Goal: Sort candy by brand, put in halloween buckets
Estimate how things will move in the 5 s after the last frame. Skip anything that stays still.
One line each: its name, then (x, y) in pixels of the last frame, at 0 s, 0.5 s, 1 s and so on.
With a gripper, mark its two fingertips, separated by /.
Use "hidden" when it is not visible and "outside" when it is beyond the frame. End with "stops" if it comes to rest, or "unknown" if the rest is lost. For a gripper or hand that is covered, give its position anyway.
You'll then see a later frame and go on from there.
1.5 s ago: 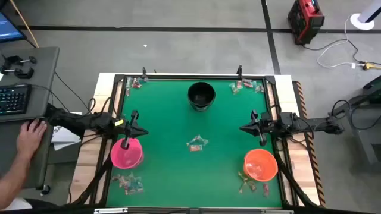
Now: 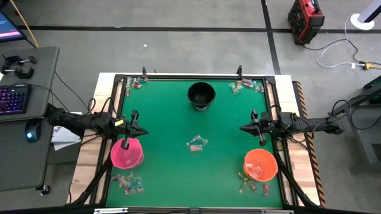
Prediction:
robot's left gripper: (148, 134)/(148, 134) (148, 134)/(148, 134) (145, 130)/(145, 130) (144, 101)/(144, 101) (164, 89)/(164, 89) (160, 75)/(160, 75) stops
robot's right gripper: (240, 128)/(240, 128) (240, 128)/(240, 128) (240, 128)/(240, 128) (240, 128)/(240, 128) (254, 98)/(254, 98) (240, 95)/(241, 95) (229, 88)/(236, 88) (232, 89)/(237, 87) (231, 91)/(236, 90) (234, 97)/(234, 97) (261, 137)/(261, 137)

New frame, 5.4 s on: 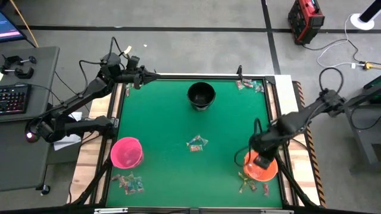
orange bucket: (260, 165) (260, 165) (260, 165) (260, 165) (260, 165) (261, 164) (263, 163) (263, 162) (263, 159) stops
clear-wrapped candy: hidden hidden hidden hidden (254, 169) (255, 169) (256, 168) hidden hidden (257, 161) (257, 161)
robot's right gripper: (265, 164)/(265, 164) (263, 167)/(265, 164) (252, 171)/(257, 166) (245, 205)/(253, 201) (251, 212)/(260, 210) (252, 198)/(260, 196) (250, 191)/(259, 188) (248, 188)/(256, 186) (251, 179)/(259, 177) (248, 196)/(255, 193) (250, 192)/(258, 189)

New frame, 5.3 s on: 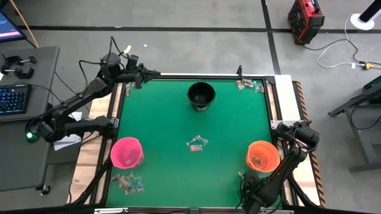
robot's left gripper: (160, 74)/(160, 74) (160, 74)/(160, 74) (160, 74)/(160, 74) (157, 69)/(157, 69) (160, 87)/(160, 87) (165, 84)/(165, 84) (166, 80)/(170, 82) (148, 77)/(154, 80) (142, 78)/(146, 82) (143, 83)/(144, 84) (162, 75)/(162, 75)
robot's right gripper: (252, 190)/(259, 187) (252, 195)/(253, 195) (237, 179)/(237, 179) (204, 122)/(204, 122) (203, 90)/(204, 90) (200, 90)/(206, 86) (204, 68)/(210, 64) (201, 68)/(206, 64) (199, 67)/(205, 64) (199, 67)/(205, 64) (207, 60)/(213, 54)

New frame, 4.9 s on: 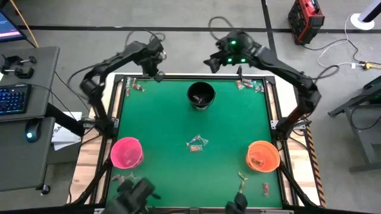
blue wrapped candy: hidden (189, 93) (228, 134) (250, 154) (253, 151) (254, 152) (254, 152) hidden hidden hidden hidden
robot's left gripper: (155, 76)/(155, 76) (196, 99)/(196, 99) (231, 140)/(231, 140) (254, 158)/(254, 158) (254, 150)/(254, 156) (247, 149)/(245, 158) (215, 130)/(215, 131) (190, 112)/(190, 112) (186, 103)/(186, 103) (185, 104)/(185, 104) (176, 97)/(176, 97)
robot's right gripper: (204, 62)/(210, 57) (222, 54)/(227, 47) (224, 64)/(227, 58) (223, 66)/(228, 61) (223, 67)/(228, 62) (225, 75)/(230, 70) (250, 118)/(257, 111) (260, 159)/(260, 158) (253, 148)/(253, 148) (245, 152)/(245, 152) (253, 140)/(253, 140)

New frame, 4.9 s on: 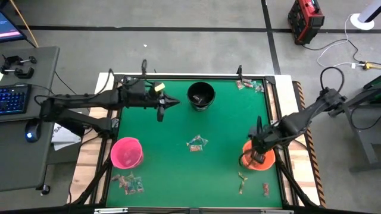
robot's left gripper: (180, 101)/(180, 101) (151, 91)/(151, 91) (141, 89)/(144, 94) (140, 85)/(141, 91) (139, 86)/(140, 92) (142, 89)/(142, 89) (149, 94)/(149, 94) (131, 138)/(131, 138) (121, 154)/(121, 154) (122, 152)/(122, 160) (135, 167)/(135, 177)
robot's right gripper: (254, 148)/(254, 148) (234, 118)/(234, 118) (215, 102)/(215, 102) (209, 104)/(209, 104) (207, 101)/(207, 101) (206, 98)/(206, 98) (206, 98)/(206, 98) (203, 93)/(203, 93) (195, 99)/(195, 99) (196, 95)/(196, 95) (213, 124)/(213, 124)

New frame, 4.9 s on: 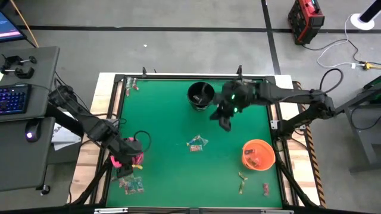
blue wrapped candy: (139, 185) hidden hidden hidden hidden (226, 146) (239, 149) (253, 155) (253, 157) stops
robot's left gripper: (132, 164)/(133, 173) (133, 182)/(128, 193) (142, 176)/(135, 184) (142, 179)/(138, 184) (159, 171)/(159, 171) (208, 141)/(208, 141) (243, 148)/(243, 148) (251, 151)/(251, 151) (252, 146)/(251, 153) (224, 108)/(224, 115) (202, 86)/(204, 93)
robot's right gripper: (210, 119)/(210, 119) (219, 131)/(219, 130) (215, 131)/(216, 129) (215, 130)/(215, 128) (222, 128)/(222, 128) (232, 101)/(232, 100) (236, 81)/(240, 78) (239, 78)/(244, 75) (239, 77)/(244, 74) (241, 79)/(245, 76) (244, 97)/(248, 93)

